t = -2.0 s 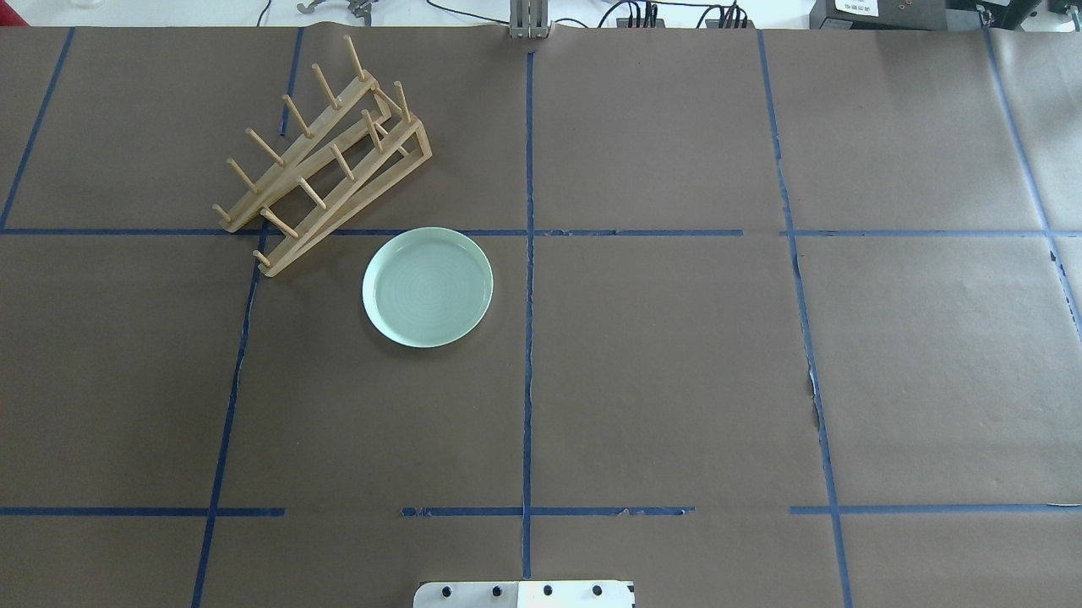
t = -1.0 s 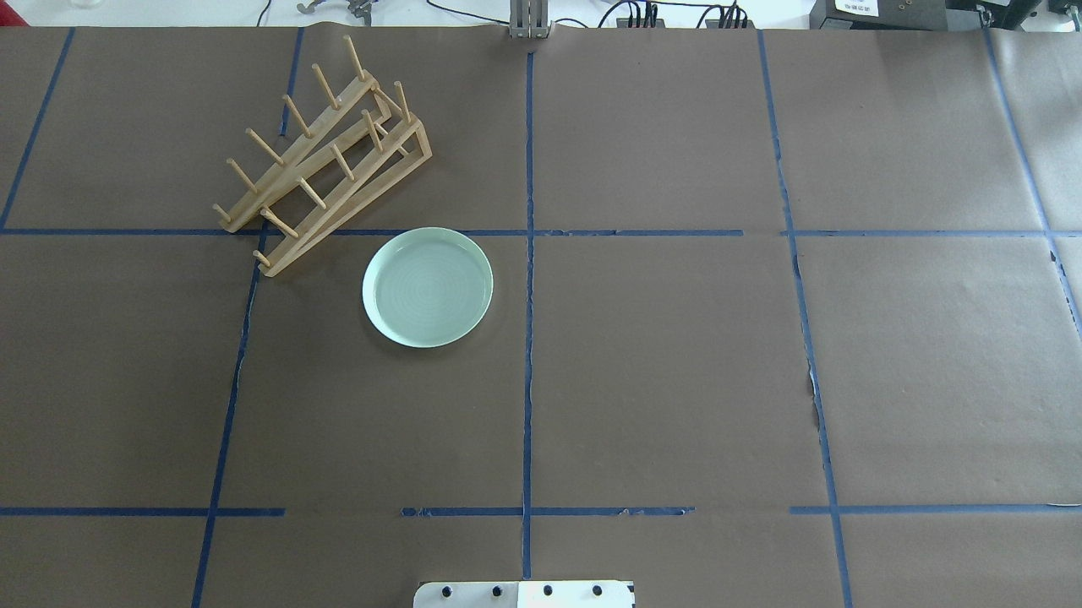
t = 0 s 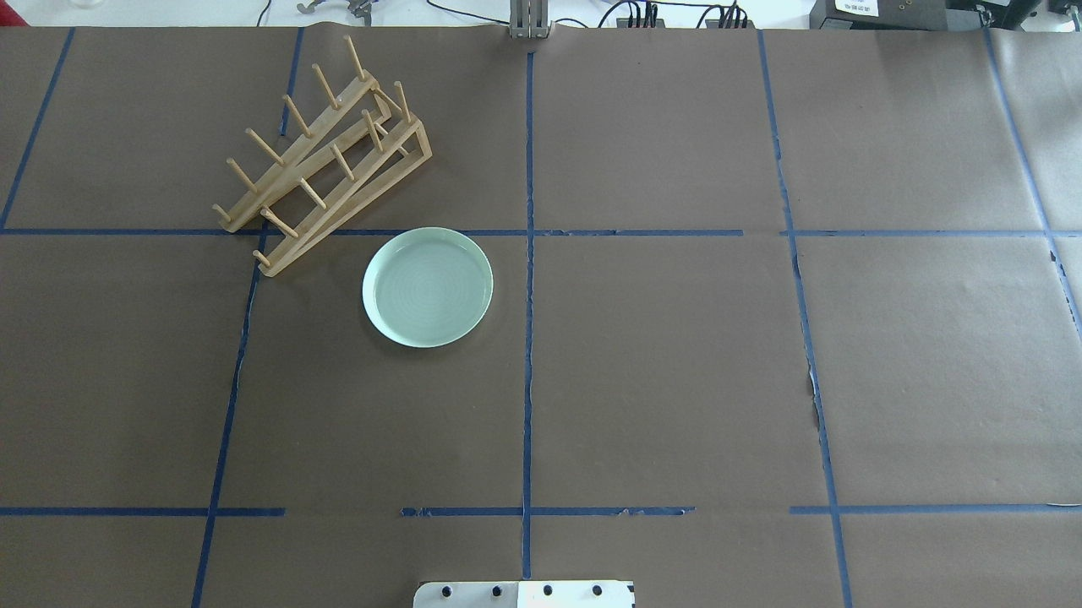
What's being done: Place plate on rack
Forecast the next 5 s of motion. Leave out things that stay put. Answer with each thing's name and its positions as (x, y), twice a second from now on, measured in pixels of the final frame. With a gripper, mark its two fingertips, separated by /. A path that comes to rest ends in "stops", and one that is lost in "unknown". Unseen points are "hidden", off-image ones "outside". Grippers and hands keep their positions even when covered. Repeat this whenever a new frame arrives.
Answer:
robot's left gripper: outside outside/(20, 100) (110, 79)/(185, 104) (304, 170)/(384, 170) (423, 236)/(497, 237) (458, 269)/(522, 271) (457, 269)/(514, 271) (458, 279)/(509, 282) (462, 286)/(504, 288) (482, 292)/(488, 292) (487, 290)/(488, 290)

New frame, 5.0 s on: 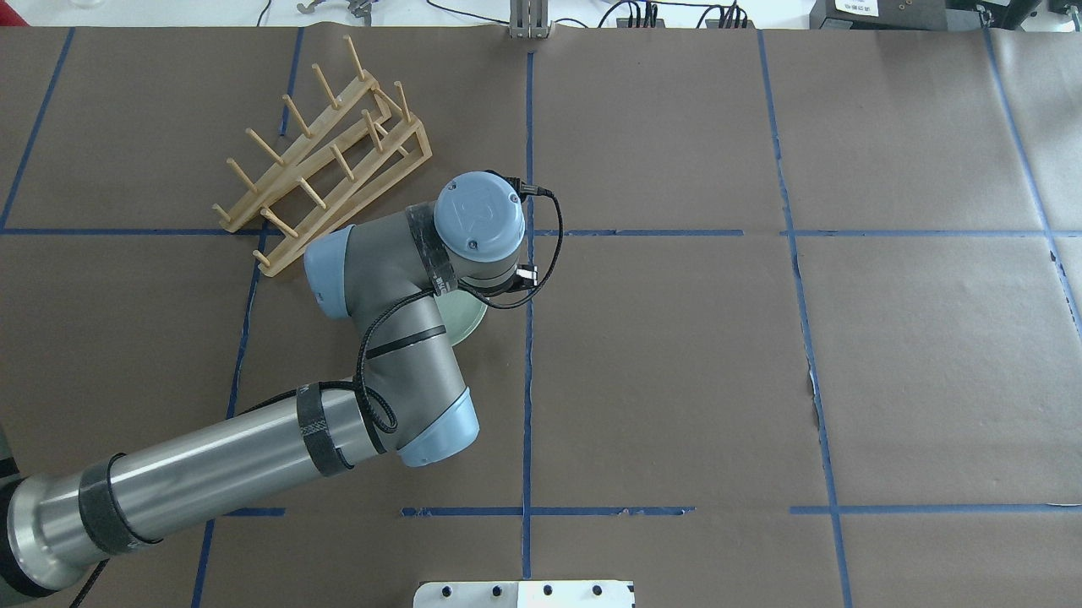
pale green plate: (424, 289) (406, 272) (357, 177) (303, 72) (285, 57) (299, 54) (312, 33) (326, 12) (336, 5) (344, 18) (345, 27)
robot's left gripper: (487, 289)/(489, 290) (478, 265)/(480, 265) (418, 139)/(420, 139) (351, 20)/(354, 19) outside outside outside outside outside outside outside

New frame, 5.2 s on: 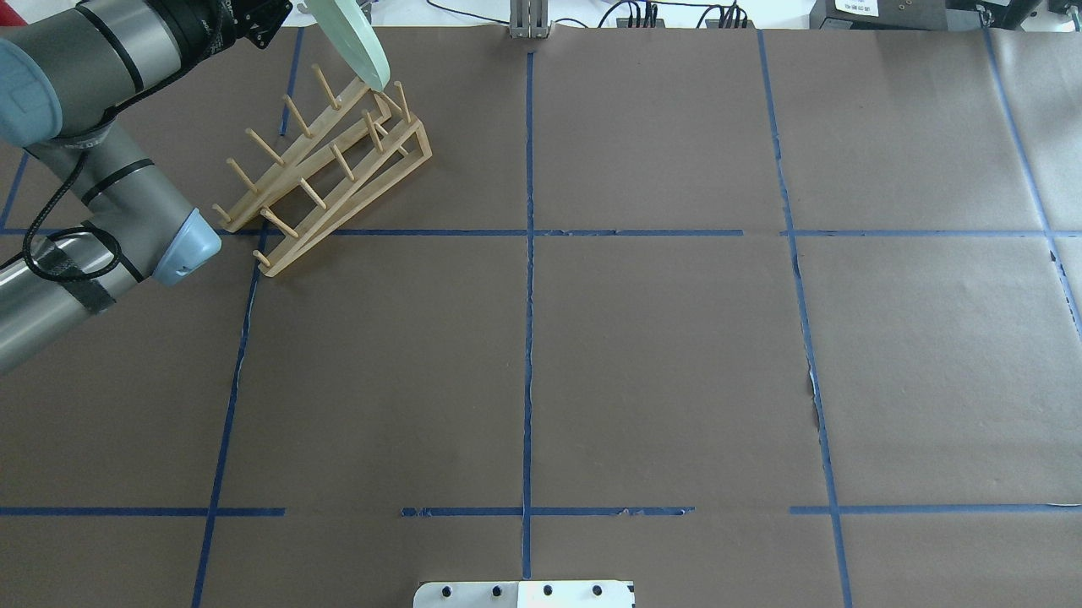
pale green plate: (345, 29) (346, 40) (346, 51) (344, 61) (344, 72) (353, 78) (362, 73) stops
robot's left gripper: outside outside outside (313, 0)/outside (316, 14)/(316, 12) (324, 29)/(322, 18) (316, 56)/outside (296, 27)/outside (226, 17)/outside outside/(164, 8) outside/(57, 43)

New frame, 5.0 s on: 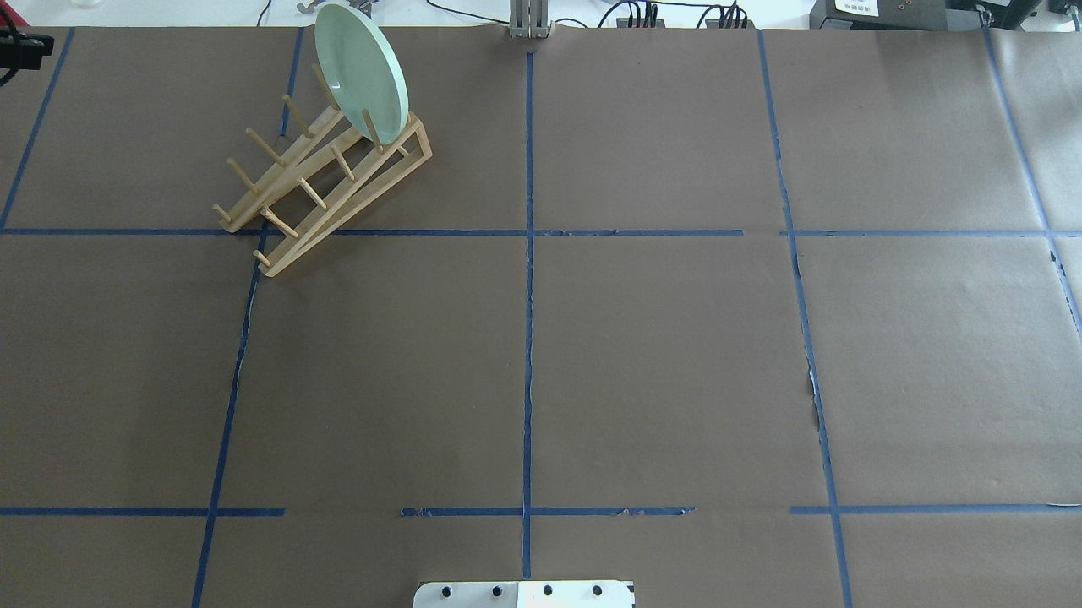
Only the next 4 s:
robot's left gripper: outside/(50, 45) outside outside outside outside outside outside stops

